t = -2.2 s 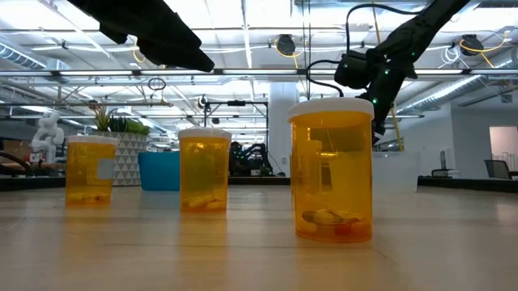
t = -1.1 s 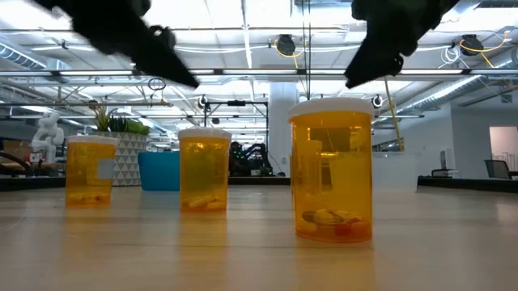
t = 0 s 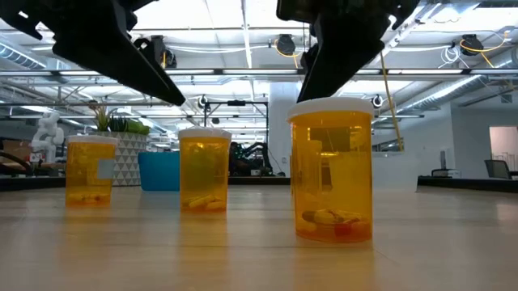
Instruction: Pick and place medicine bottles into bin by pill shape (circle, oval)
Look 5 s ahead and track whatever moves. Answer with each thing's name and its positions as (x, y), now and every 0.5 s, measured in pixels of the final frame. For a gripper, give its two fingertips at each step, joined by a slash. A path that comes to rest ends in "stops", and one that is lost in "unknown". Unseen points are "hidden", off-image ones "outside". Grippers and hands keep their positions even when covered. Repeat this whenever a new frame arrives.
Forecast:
amber pill bottle with white cap: (308, 168) (308, 168) (308, 168) (308, 168) (308, 168) (308, 168) (308, 168) (308, 168) (323, 151) (338, 133) (353, 116)
robot's left gripper: (184, 103)/(168, 94) (170, 96)/(143, 86) (121, 93)/(86, 80) (123, 99)/(92, 92) (129, 94)/(100, 86) (131, 93)/(101, 84) (131, 92)/(102, 84) (132, 92)/(103, 84) (137, 89)/(112, 84) (143, 87)/(123, 82) (154, 82)/(138, 73)
robot's right gripper: (303, 110)/(298, 118) (301, 106)/(296, 117) (292, 130)/(289, 137) (307, 146)/(301, 151) (306, 146)/(302, 150) (303, 146)/(299, 149) (307, 153)/(302, 156) (305, 156)/(301, 159) (316, 133)/(311, 138) (340, 77)/(338, 83) (355, 98)/(356, 100)

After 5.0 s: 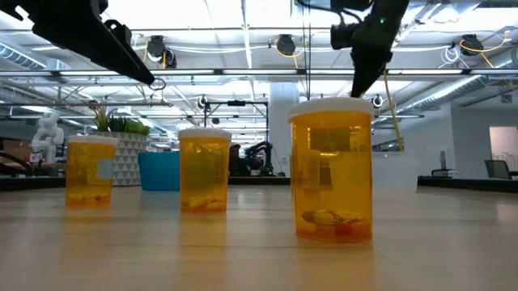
robot's left gripper: (154, 82)/(138, 73) (153, 82)/(139, 73) (156, 79)/(141, 68) (156, 78)/(142, 67) (156, 78)/(142, 67) (135, 65)/(109, 43) (29, 70)/outside outside outside outside outside
robot's right gripper: (355, 98)/(356, 100) (366, 136)/(369, 137) (373, 162)/(376, 161) (374, 164)/(378, 163) (369, 148)/(376, 148) (364, 104)/(368, 109) (370, 90)/(371, 96) (361, 81)/(360, 85) (349, 66)/(347, 71) (348, 66)/(347, 71) (342, 59)/(343, 66)

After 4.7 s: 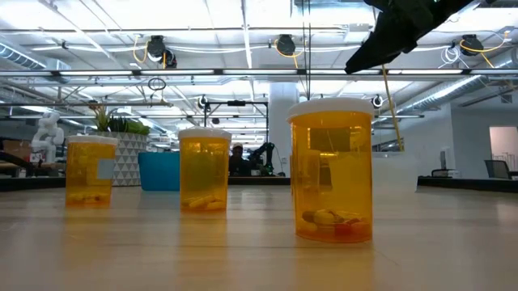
pink translucent pill container: hidden (1, 131) (93, 59) (170, 31) (193, 39) (197, 36) (208, 27) (214, 24) (229, 16) (247, 7) hidden
robot's left gripper: outside outside (60, 44)/(44, 38) (178, 37)/(172, 30) (185, 44)/(180, 38) (180, 48)/(175, 43) (195, 38)/(190, 31) (202, 35)/(197, 28) (215, 18)/(209, 7) outside (238, 2)/outside
robot's right gripper: (348, 66)/(347, 71) (328, 44)/(328, 54) (283, 23)/(280, 30) (230, 24)/(232, 28) (228, 33)/(231, 37) (229, 31)/(230, 36) (220, 23)/(222, 30) (220, 24)/(221, 27) (232, 12)/(232, 16) outside outside

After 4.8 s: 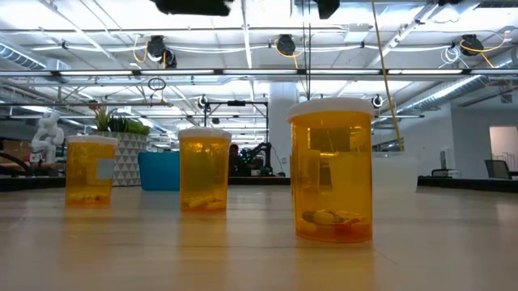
pink translucent pill container: hidden hidden hidden hidden hidden hidden hidden hidden (288, 30) (277, 77) (262, 109)
robot's left gripper: (229, 10)/outside outside outside outside outside outside outside outside (295, 33)/(296, 25) (284, 78)/(285, 73) (269, 110)/(270, 107)
robot's right gripper: outside outside outside outside outside outside outside outside (306, 1)/(310, 29) (301, 46)/(306, 64) (279, 69)/(284, 79)

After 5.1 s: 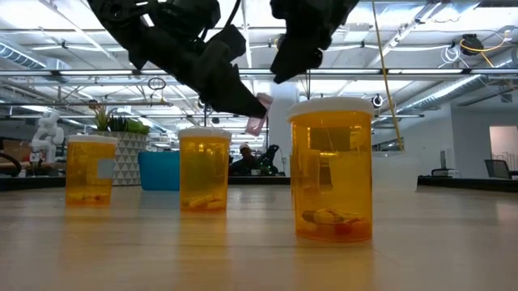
pink translucent pill container: (259, 115) (256, 119) (255, 122) (254, 123) (261, 117) (299, 106) hidden hidden hidden hidden hidden
robot's left gripper: (266, 115)/(266, 112) (262, 120)/(263, 118) (261, 121)/(262, 119) (261, 122)/(261, 120) (259, 125)/(262, 120) (256, 129)/(260, 122) (256, 129)/(260, 121) (258, 126)/(263, 118) stops
robot's right gripper: (273, 73)/(277, 82) (260, 99)/(262, 106) (254, 105)/(256, 110) (254, 106)/(256, 110) (259, 107)/(260, 110) (299, 87)/(299, 91) (340, 104)/(340, 106) (355, 143)/(356, 143) (359, 160)/(359, 160) (356, 160)/(357, 159) (361, 130)/(363, 132)

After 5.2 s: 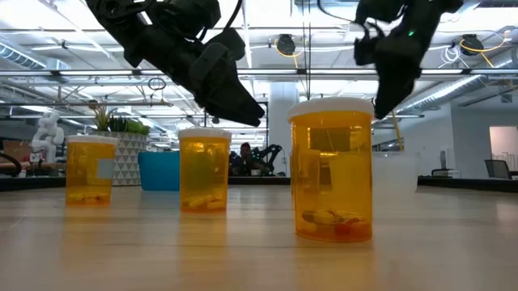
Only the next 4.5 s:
salmon translucent pill container: hidden hidden hidden hidden hidden hidden (511, 153) (396, 119) (345, 111) (341, 112)
robot's left gripper: (260, 124)/(264, 116) (260, 124)/(263, 116) (260, 124)/(264, 114) (259, 124)/(265, 114) (261, 119)/(268, 109) (262, 115)/(271, 104) (279, 63)/(290, 48) (293, 48)/(301, 26) (305, 93)/(317, 79) (322, 102)/(334, 93)
robot's right gripper: (377, 114)/(380, 119) (470, 80)/(454, 95) outside outside outside outside outside (394, 130)/(390, 137) (345, 126)/(342, 130) (332, 121)/(329, 125)

